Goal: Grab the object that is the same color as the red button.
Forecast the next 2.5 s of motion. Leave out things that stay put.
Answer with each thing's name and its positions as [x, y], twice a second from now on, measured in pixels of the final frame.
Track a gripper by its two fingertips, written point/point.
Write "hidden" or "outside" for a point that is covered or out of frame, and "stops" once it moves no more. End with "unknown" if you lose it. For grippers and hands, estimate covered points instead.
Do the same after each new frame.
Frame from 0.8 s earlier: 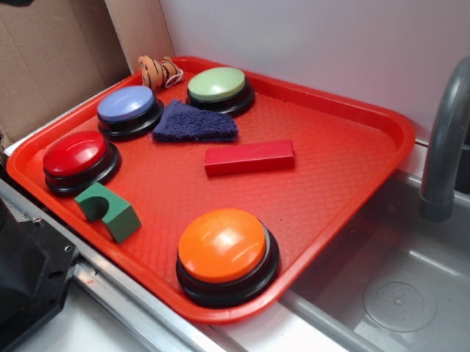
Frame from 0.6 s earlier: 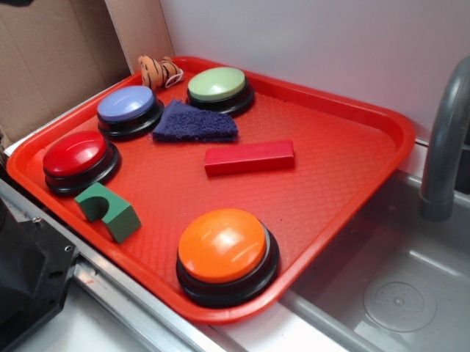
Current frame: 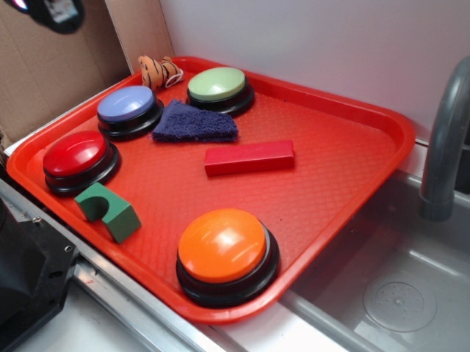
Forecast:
red rectangular block: [250, 158] [250, 158] [250, 158] [246, 150] [240, 138] [236, 128]
robot's right gripper: [51, 16]/[81, 31] [158, 53]/[183, 78] [215, 102]/[233, 130] [242, 147]/[253, 180] [248, 151]/[255, 175] [218, 110]/[232, 128]

